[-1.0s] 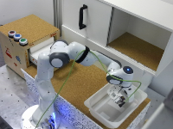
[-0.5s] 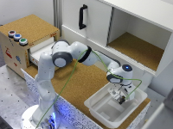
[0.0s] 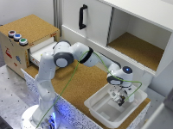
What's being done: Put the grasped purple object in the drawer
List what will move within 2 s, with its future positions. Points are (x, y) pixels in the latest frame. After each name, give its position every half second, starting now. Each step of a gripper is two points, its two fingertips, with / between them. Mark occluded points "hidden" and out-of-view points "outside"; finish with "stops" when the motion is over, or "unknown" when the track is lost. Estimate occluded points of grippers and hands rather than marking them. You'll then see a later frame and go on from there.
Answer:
purple block: hidden hidden hidden (92, 52) (78, 45)
gripper: (127, 100)/(122, 94) (126, 97)/(123, 94) (118, 73)/(114, 70) (98, 52)/(94, 51) (82, 43)/(78, 43)

